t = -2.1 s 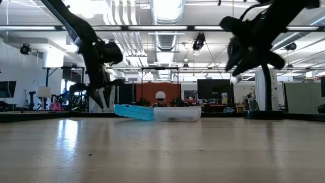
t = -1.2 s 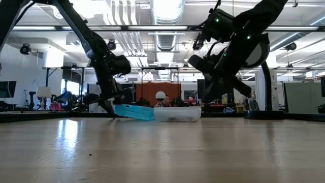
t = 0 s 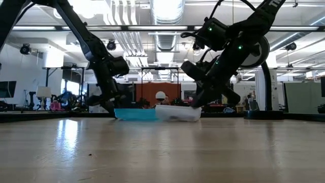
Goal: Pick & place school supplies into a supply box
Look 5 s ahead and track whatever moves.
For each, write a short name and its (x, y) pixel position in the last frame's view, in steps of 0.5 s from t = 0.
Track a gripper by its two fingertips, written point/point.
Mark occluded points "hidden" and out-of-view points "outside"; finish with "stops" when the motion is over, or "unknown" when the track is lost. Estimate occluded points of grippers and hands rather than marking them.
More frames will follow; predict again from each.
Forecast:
clear supply box with blue lid: (158, 113) (162, 107) (165, 103) (162, 111) (161, 113) (163, 112) (166, 111) (169, 109) (174, 104) (171, 112) (171, 114)
robot's left gripper: (117, 122)/(120, 121) (128, 112)/(131, 111) (124, 111)/(127, 110) (118, 112)/(121, 111) (110, 119)/(113, 118) (113, 119)/(116, 119) (126, 116)/(129, 115) (134, 103)/(137, 101) (144, 93)/(146, 90) (144, 91)/(146, 89) (124, 114)/(126, 113)
robot's right gripper: (193, 109)/(193, 109) (198, 113)/(198, 113) (200, 114)/(200, 114) (197, 107)/(197, 107) (178, 91)/(180, 93) (176, 111)/(178, 112) (177, 115)/(179, 115) (179, 115)/(181, 116) stops

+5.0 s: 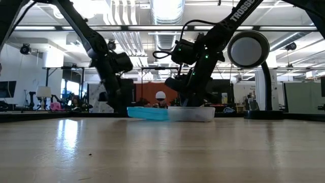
clear supply box with blue lid: (171, 114) (172, 113) (175, 108) (179, 102) (180, 101) (182, 100) (183, 99) (182, 98) (183, 107) (184, 110) (184, 110)
robot's left gripper: (124, 114)/(126, 113) (132, 120)/(133, 120) (142, 108)/(143, 107) (153, 95)/(154, 94) (156, 91)/(157, 90) (158, 90)/(159, 89) (161, 86)/(162, 85) (164, 90)/(165, 88) (166, 89)/(167, 88) stops
robot's right gripper: (181, 117)/(183, 117) (182, 118)/(184, 118) (183, 118)/(185, 119) (185, 108)/(187, 109) (204, 88)/(206, 88) (238, 104)/(240, 104) (237, 117)/(239, 115) (218, 117)/(220, 116) (207, 116)/(209, 115) (222, 114)/(223, 113) (208, 87)/(210, 88)

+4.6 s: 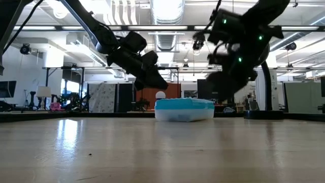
clear supply box with blue lid: (184, 110) (184, 110) (177, 110) stops
robot's left gripper: (167, 89)/(168, 87) (166, 90)/(167, 88) (167, 91)/(168, 89) (166, 92)/(168, 90) (160, 62)/(161, 59) (133, 29)/(134, 25) (120, 17)/(119, 12) (115, 39)/(114, 35) (106, 61)/(106, 57) (93, 85)/(94, 81) (80, 49)/(78, 44)
robot's right gripper: (220, 105)/(221, 104) (206, 91)/(208, 92) (199, 102)/(201, 103) (192, 83)/(194, 84) (214, 44)/(216, 45) (243, 12)/(244, 15) (257, 8)/(255, 12) (259, 33)/(258, 37) (258, 52)/(257, 55) (258, 59)/(257, 61) (253, 48)/(253, 51)

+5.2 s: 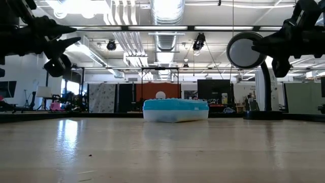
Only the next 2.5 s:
robot's left gripper: (79, 40)/(77, 35) (77, 43)/(75, 37) (78, 48)/(76, 43) stops

